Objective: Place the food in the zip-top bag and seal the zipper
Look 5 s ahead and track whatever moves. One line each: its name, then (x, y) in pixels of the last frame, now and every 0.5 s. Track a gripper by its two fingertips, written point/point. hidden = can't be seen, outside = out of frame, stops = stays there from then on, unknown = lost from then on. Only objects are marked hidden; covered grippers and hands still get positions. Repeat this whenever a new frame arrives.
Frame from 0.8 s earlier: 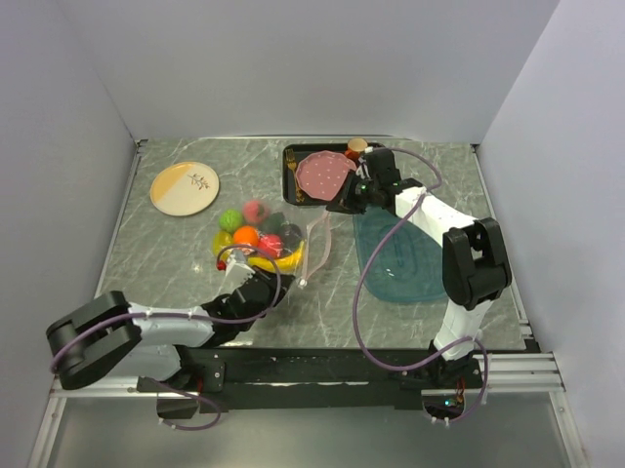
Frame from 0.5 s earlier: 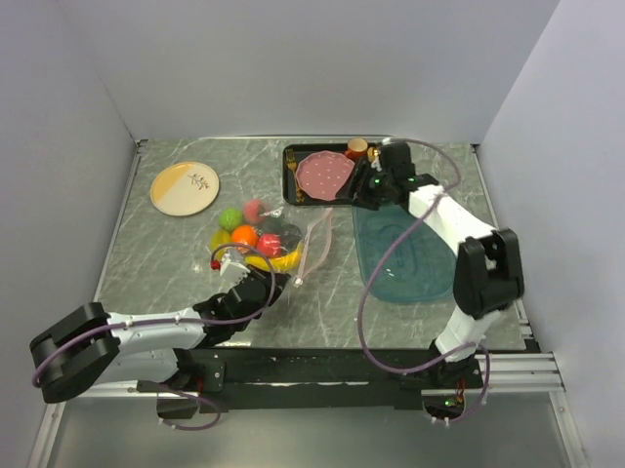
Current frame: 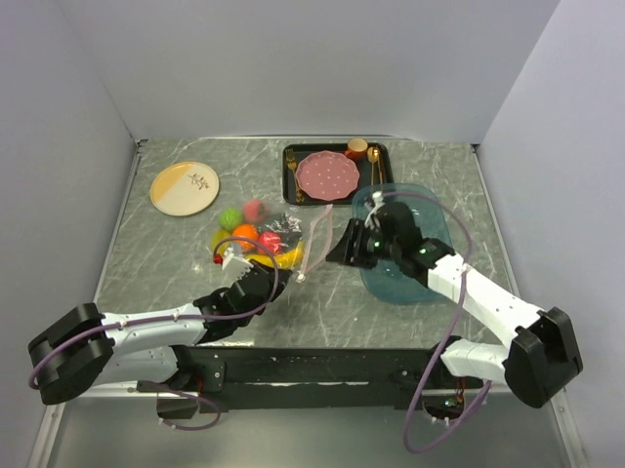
robot's left gripper: (290, 271)/(290, 271) (289, 272)/(289, 272) (289, 272)/(289, 272) (289, 273)/(289, 273) (288, 274)/(288, 274) (282, 283)/(286, 278) (287, 280)/(291, 274) (282, 279)/(285, 273) (281, 276)/(284, 269) (282, 273)/(285, 267) (286, 269)/(286, 268)
robot's right gripper: (327, 257)/(338, 260) (305, 277)/(314, 279) (298, 279)/(308, 282) (300, 279)/(302, 280) (300, 276)/(300, 277) (299, 272)/(300, 272) (297, 271)/(297, 271) stops

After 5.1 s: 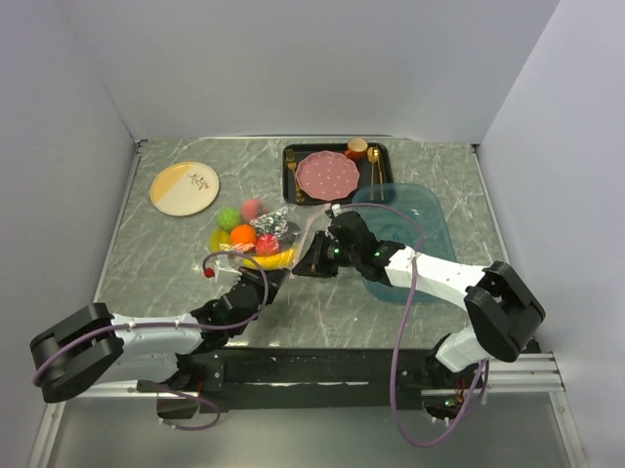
clear zip-top bag of toy fruit: (269, 235) (267, 236) (268, 240) (267, 243) (265, 245) (264, 245) (264, 245) (264, 246) (270, 245) (278, 251) (282, 253)
robot's left gripper: (286, 269)/(286, 269) (281, 271)/(281, 271) (278, 275)/(278, 275) (265, 280)/(265, 280) (255, 285)/(255, 285) (247, 287)/(247, 287) (242, 290)/(242, 290) (249, 288)/(249, 288) (271, 282)/(271, 282) (292, 273)/(295, 272) (279, 268)/(309, 262)
robot's right gripper: (294, 271)/(294, 271) (297, 265)/(297, 265) (306, 255)/(307, 255) (318, 243)/(318, 244) (328, 239)/(328, 239) (331, 239)/(331, 239) (327, 239)/(328, 240) (333, 225)/(352, 234) (336, 222)/(356, 229) (371, 210)/(392, 219) (394, 212)/(414, 223)

